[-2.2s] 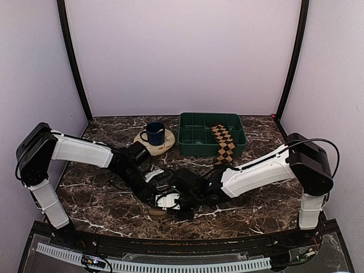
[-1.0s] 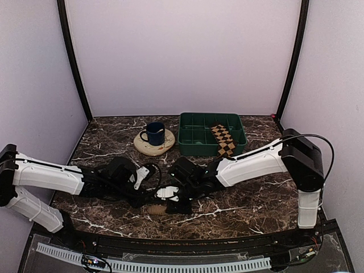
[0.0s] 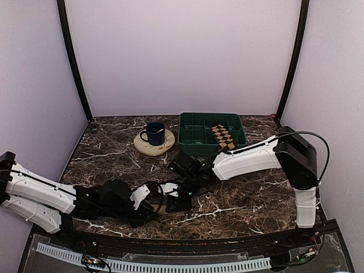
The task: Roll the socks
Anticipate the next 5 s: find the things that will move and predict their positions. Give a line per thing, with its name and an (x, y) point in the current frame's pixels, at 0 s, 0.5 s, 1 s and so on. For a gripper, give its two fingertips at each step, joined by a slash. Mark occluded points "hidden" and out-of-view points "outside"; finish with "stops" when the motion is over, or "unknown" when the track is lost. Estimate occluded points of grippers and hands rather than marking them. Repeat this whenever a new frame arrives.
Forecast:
robot's left gripper: (154, 210)/(158, 216) (156, 206)/(161, 214) (159, 206)/(164, 215) (160, 205)/(165, 214) (164, 205)/(168, 214) (164, 205)/(168, 214) (163, 206)/(168, 214) (167, 206)/(172, 215) (171, 207)/(175, 215) (177, 210)/(178, 213) (179, 211)/(180, 213)
robot's right gripper: (168, 211)/(168, 210) (168, 212)/(168, 210) (168, 212)/(168, 210) (168, 213)/(168, 211) (169, 213)/(169, 211) (170, 213)/(170, 211) (171, 213)/(171, 211) (174, 212)/(173, 211) (178, 212)/(178, 210) (182, 211)/(182, 210) (184, 212)/(184, 209)

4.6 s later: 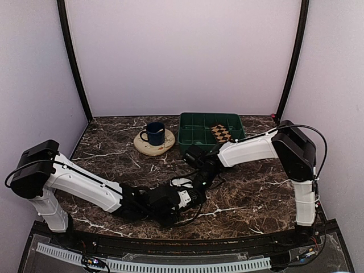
tan rolled sock: hidden hidden hidden (189, 208) (189, 208) (188, 208) (186, 208) (178, 203) (178, 173) (176, 128) hidden
robot's left gripper: (177, 210)/(179, 213) (179, 211)/(181, 214) (183, 211)/(185, 214) (184, 211)/(185, 213) (184, 211)/(185, 213) (186, 210)/(187, 213) (184, 208)/(186, 210) (176, 202)/(178, 204) (175, 178)/(177, 179) (172, 125)/(175, 125) (185, 117)/(187, 117)
robot's right gripper: (183, 211)/(183, 210) (185, 212)/(185, 209) (189, 211)/(190, 206) (192, 210)/(193, 206) (200, 205)/(202, 202) (203, 201)/(206, 197) (206, 196)/(209, 193) (206, 193)/(209, 190) (207, 191)/(210, 188) (211, 172)/(214, 170) (225, 154)/(230, 152)

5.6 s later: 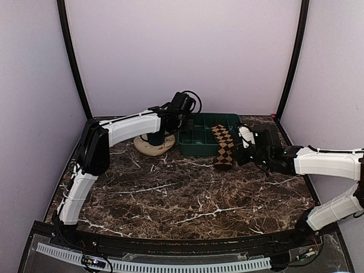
green divided tray: (212, 134) (212, 134) (212, 134) (212, 134) (213, 136) (215, 137) (218, 138) stops
robot's left gripper: (186, 121)/(188, 121) (185, 130)/(187, 131) (185, 134)/(188, 134) (186, 138)/(189, 138) (186, 137)/(192, 137) (187, 137)/(194, 137) (204, 130)/(212, 133) (196, 124)/(205, 127) (177, 149)/(185, 153) (178, 157)/(186, 161) (176, 157)/(184, 161)
robot's right gripper: (231, 148)/(237, 146) (232, 146)/(238, 144) (232, 146)/(237, 144) (231, 148)/(236, 146) (230, 149)/(235, 147) (229, 150)/(235, 148) (230, 147)/(237, 144) (237, 155)/(247, 154) (231, 168)/(241, 170) (225, 167)/(235, 170) (225, 167)/(232, 170)

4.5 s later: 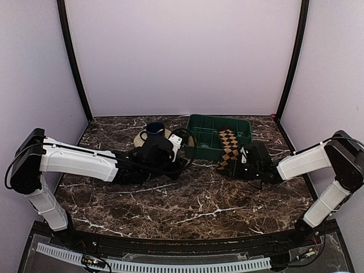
brown argyle sock: (229, 151) (228, 151) (226, 151) (224, 151) (208, 166) (196, 181) (185, 196) (181, 201) stops
robot's left gripper: (178, 157)/(186, 161) (176, 157)/(184, 161) (173, 156)/(181, 160) (170, 151)/(178, 155) (164, 148)/(172, 152) (150, 163)/(157, 167) (144, 170)/(152, 173) (154, 191)/(158, 194) (169, 212)/(173, 215) (166, 215)/(168, 217) (163, 216)/(165, 218)
robot's right gripper: (226, 167)/(235, 170) (225, 168)/(233, 170) (226, 168)/(227, 168) (220, 165)/(220, 165) (198, 179)/(198, 179) (171, 214)/(171, 214) (158, 214)/(166, 209) (183, 190)/(193, 183) (191, 192)/(199, 183) (195, 196)/(202, 187) (194, 189)/(198, 184)

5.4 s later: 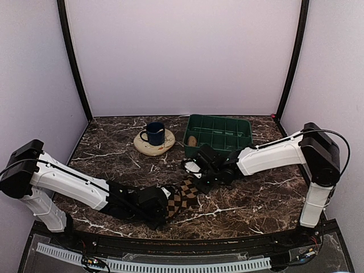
brown argyle sock: (182, 198) (184, 192) (183, 193) (187, 193) (192, 193) (195, 194) (188, 195) (178, 196) (173, 196) stops
robot's left gripper: (161, 215)/(163, 216) (153, 204)/(156, 206) (155, 185)/(157, 187) (156, 183)/(160, 185) (161, 208)/(164, 211) (158, 212)/(160, 213) (155, 207)/(158, 209) (152, 204)/(154, 205) (145, 200)/(147, 202) (141, 199)/(143, 200) (140, 199)/(142, 199)
robot's right gripper: (198, 181)/(198, 181) (204, 174)/(204, 174) (209, 177)/(209, 177) (218, 180)/(218, 180) (228, 184)/(228, 184) (227, 183)/(227, 183) (211, 188)/(211, 188) (183, 190)/(183, 190) (166, 187)/(166, 187) (158, 189)/(158, 189) (154, 193)/(155, 193)

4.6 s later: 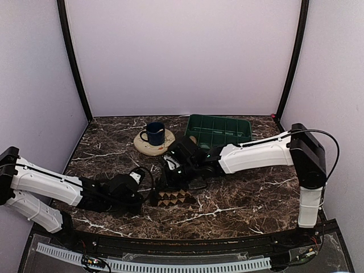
brown argyle sock: (173, 196) (172, 197) (172, 196) (172, 196) (172, 196) (173, 196) (174, 195) (174, 194) (172, 194) (171, 191) (170, 189)
robot's left gripper: (141, 198)/(143, 199) (140, 198)/(142, 199) (135, 189)/(138, 190) (142, 181)/(146, 183) (158, 190)/(159, 191) (162, 198)/(162, 198) (162, 194)/(163, 194) (165, 184)/(165, 184) (168, 181)/(169, 181) (169, 179)/(169, 179) (174, 178)/(174, 178)
robot's right gripper: (156, 189)/(156, 189) (150, 193)/(157, 194) (146, 187)/(167, 187) (174, 167)/(193, 162) (185, 177)/(185, 177) (184, 196)/(184, 196) (185, 198)/(185, 198) (180, 202)/(180, 202) (173, 205)/(173, 205) (170, 203)/(170, 203) (164, 193)/(168, 190)

